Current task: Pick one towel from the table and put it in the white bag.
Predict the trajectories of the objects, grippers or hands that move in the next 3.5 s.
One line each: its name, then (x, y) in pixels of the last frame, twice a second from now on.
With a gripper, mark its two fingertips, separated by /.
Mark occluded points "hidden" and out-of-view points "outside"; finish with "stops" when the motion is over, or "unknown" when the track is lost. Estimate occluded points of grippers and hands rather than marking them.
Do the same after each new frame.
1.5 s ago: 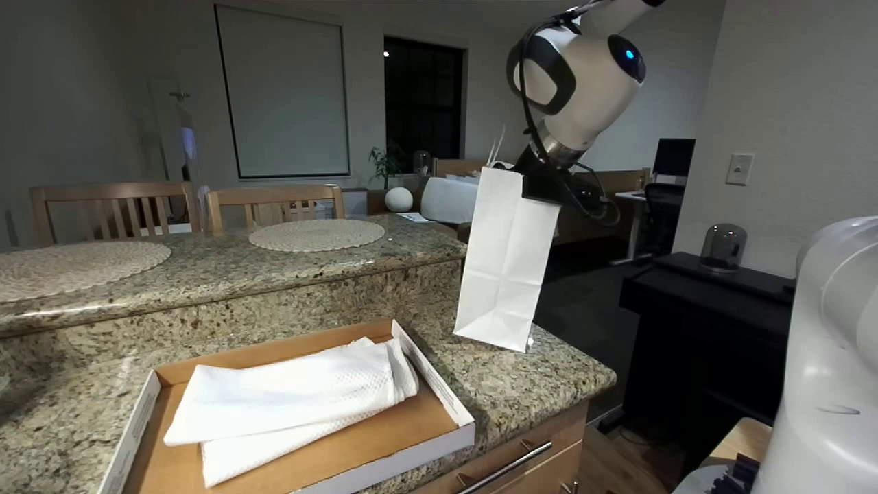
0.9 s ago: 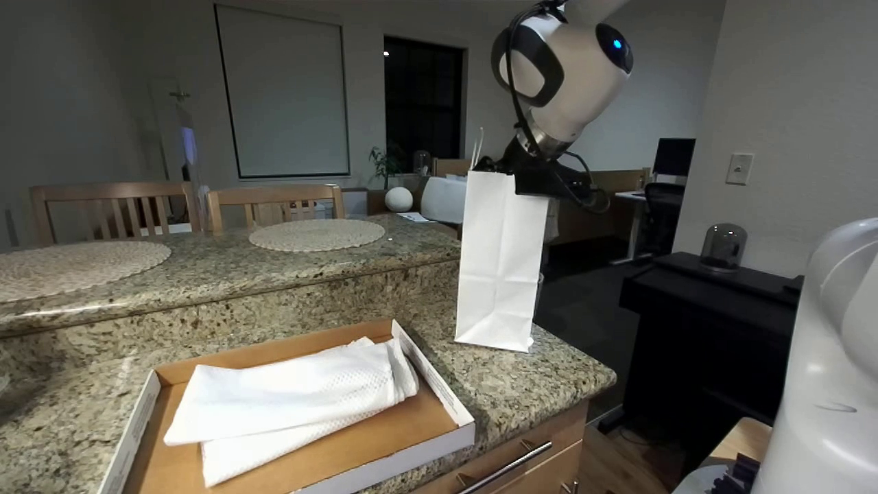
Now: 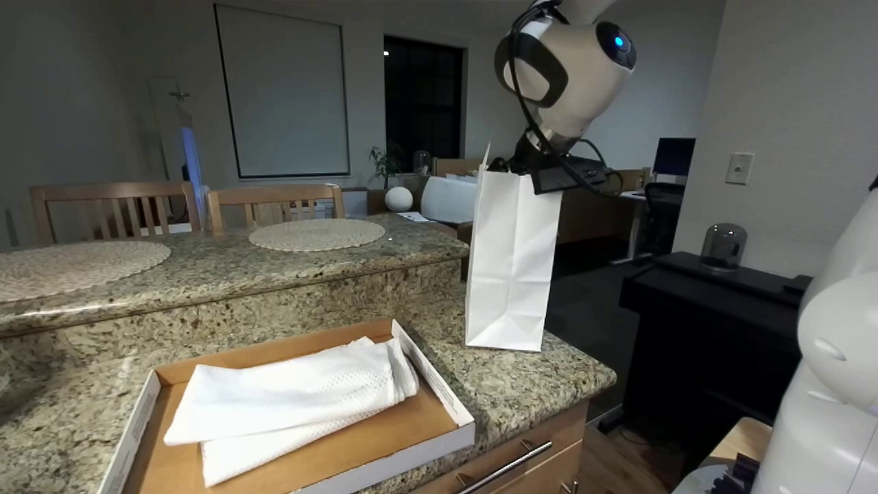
gripper: (524, 186)/(489, 192) (522, 183)/(487, 189) (513, 132)/(477, 134) (488, 124)/(454, 125) (494, 70)/(460, 70) (458, 60)/(423, 64) (422, 67)/(384, 85) (436, 164)/(405, 193)

